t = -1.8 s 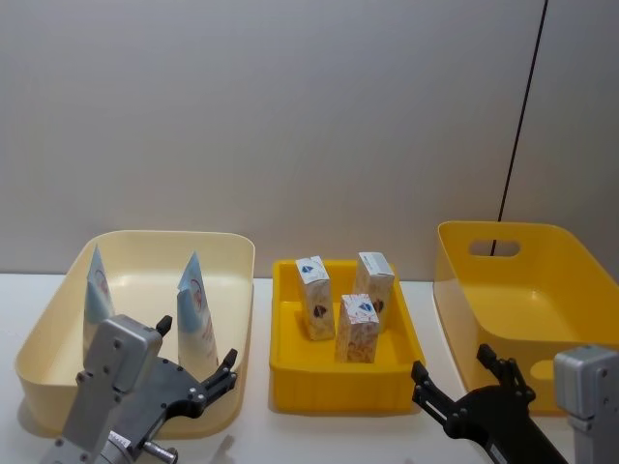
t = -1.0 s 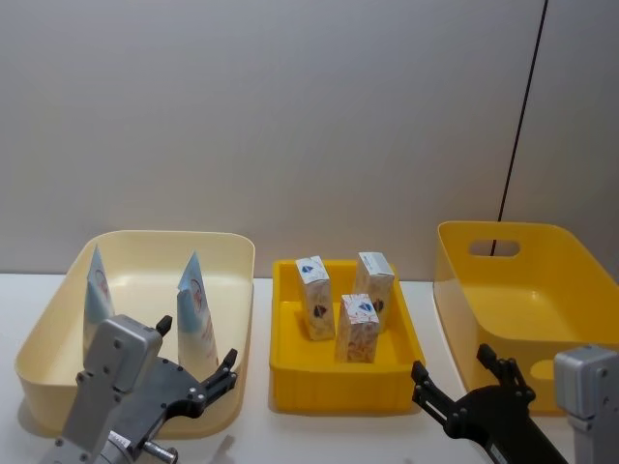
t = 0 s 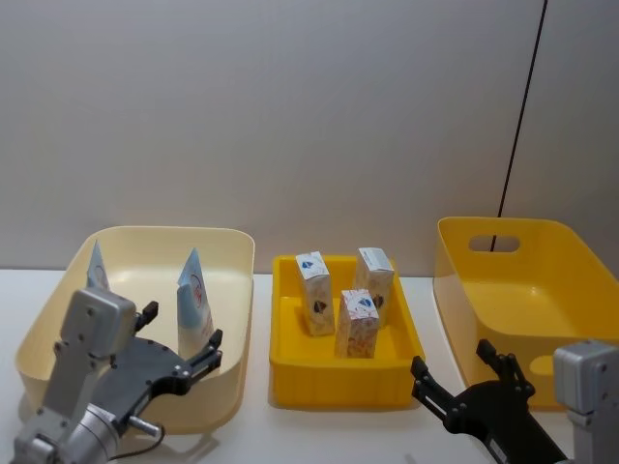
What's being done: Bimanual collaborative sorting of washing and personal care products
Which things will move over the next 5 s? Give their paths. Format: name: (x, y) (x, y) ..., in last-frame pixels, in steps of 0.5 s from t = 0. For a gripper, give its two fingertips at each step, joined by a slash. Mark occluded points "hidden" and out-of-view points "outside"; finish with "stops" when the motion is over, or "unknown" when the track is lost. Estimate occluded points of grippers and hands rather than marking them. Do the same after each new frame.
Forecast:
light blue and white tube: (196, 320) (196, 320) (196, 320) (193, 321) (192, 320) (200, 305) (230, 278) (274, 264) (292, 267) (291, 273) (283, 272)
robot's left gripper: (154, 307)/(216, 334) (145, 297)/(204, 318) (159, 290)/(215, 308) (176, 289)/(212, 299) (187, 291)/(202, 296) (196, 269)/(209, 274) (227, 234)/(239, 241) (278, 219)/(289, 226) (305, 227)/(316, 235) (292, 231)/(304, 238) (285, 232)/(297, 239)
robot's right gripper: (416, 365)/(481, 346) (417, 365)/(481, 346) (417, 365)/(481, 346) (416, 365)/(481, 346) (416, 365)/(481, 346) (416, 365)/(481, 346) (416, 365)/(481, 346) (417, 365)/(481, 346) (417, 365)/(481, 346) (416, 365)/(481, 346) (391, 357)/(454, 334)

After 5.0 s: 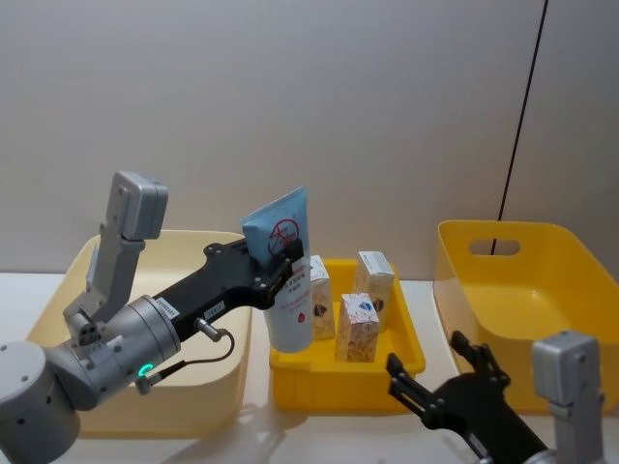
light blue and white tube: (283, 272) (280, 271) (280, 270) (280, 267) (280, 267) (278, 268) (300, 266) (376, 252) (465, 234) (523, 226) (561, 224)
robot's left gripper: (285, 232)/(297, 239) (283, 232)/(295, 239) (282, 232)/(294, 239) (282, 232)/(294, 239) (282, 232)/(294, 239) (281, 230)/(297, 240) (270, 222)/(311, 247) (265, 220)/(315, 251) stops
robot's right gripper: (391, 357)/(454, 334) (335, 337)/(395, 307) (298, 330)/(358, 296) (267, 319)/(327, 286) (249, 312)/(305, 282) (251, 306)/(289, 286) (270, 299)/(306, 282) (340, 280)/(376, 268) (428, 254)/(468, 247) (525, 234)/(568, 233) (589, 239)/outside

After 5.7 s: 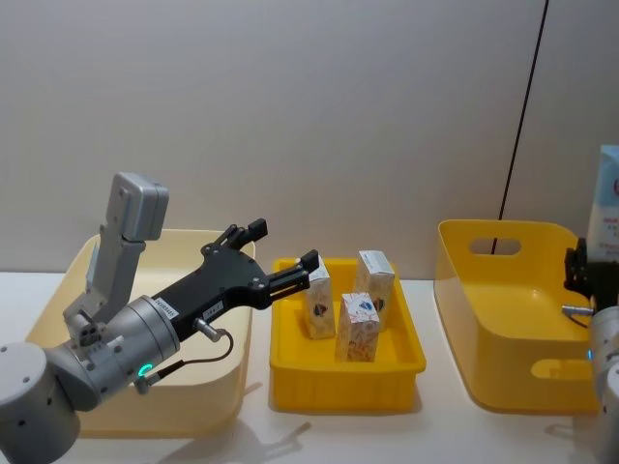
light blue and white tube: (614, 221) (598, 254) (582, 286) (569, 312) (566, 313) (565, 313) (565, 313) hidden (565, 313) stops
robot's left gripper: (265, 220)/(315, 251) (265, 220)/(315, 251) (265, 220)/(315, 251) (265, 220)/(315, 251) (265, 220)/(315, 251) (265, 220)/(315, 251) (250, 240)/(302, 271) (212, 280)/(269, 313) (175, 311)/(237, 344) (168, 316)/(231, 349) (168, 316)/(231, 349)
robot's right gripper: (586, 242)/outside (571, 261)/(614, 263) (556, 267)/outside (551, 270)/outside (548, 259)/(617, 262) (535, 219)/(606, 222) (523, 209)/(594, 212) (492, 254)/(561, 250) (451, 311)/(517, 300) (418, 362)/(482, 344) (416, 365)/(480, 346)

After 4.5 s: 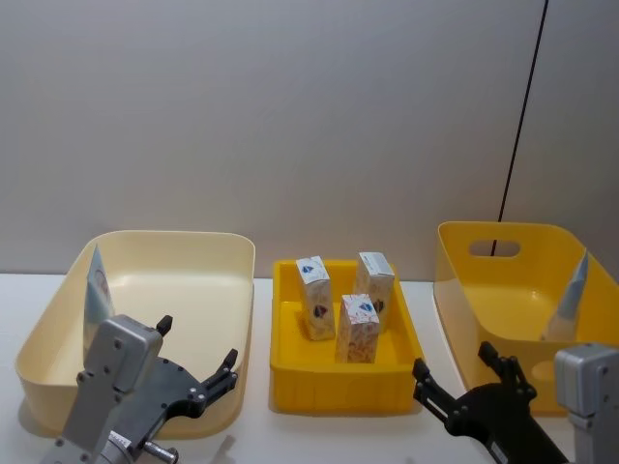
small pink floral carton: (357, 330) (357, 330) (357, 330) (357, 330) (357, 330) (357, 330) (357, 329) (359, 322) (368, 296) (400, 230) (493, 178)
robot's right gripper: (418, 362)/(482, 344) (416, 365)/(480, 346) (409, 352)/(472, 333) (380, 332)/(441, 314) (352, 325)/(409, 309) (339, 323)/(394, 309) (345, 318)/(379, 311) (348, 316)/(375, 310) (358, 282)/(385, 276) (396, 215)/(425, 210) (492, 167)/(525, 163)

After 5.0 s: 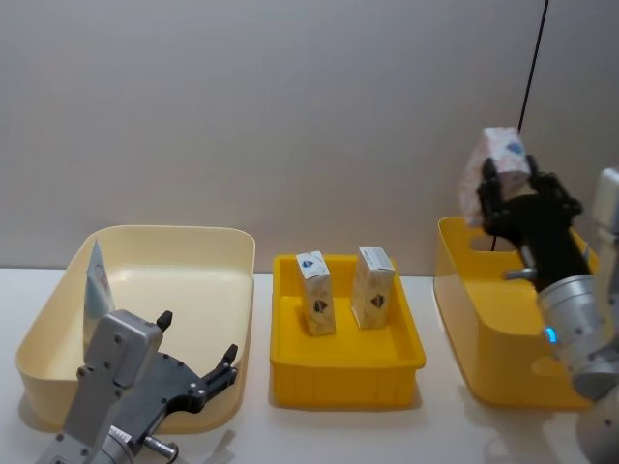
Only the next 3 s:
small pink floral carton: (493, 178) (545, 199) (535, 243) (522, 299) (509, 344) (505, 344) (503, 344)
robot's right gripper: (492, 167)/(525, 163) (543, 185)/(578, 183) (537, 222)/(570, 220) (522, 257)/(556, 255) (504, 270)/(567, 267) (492, 264)/(558, 259) (480, 266)/(546, 259)

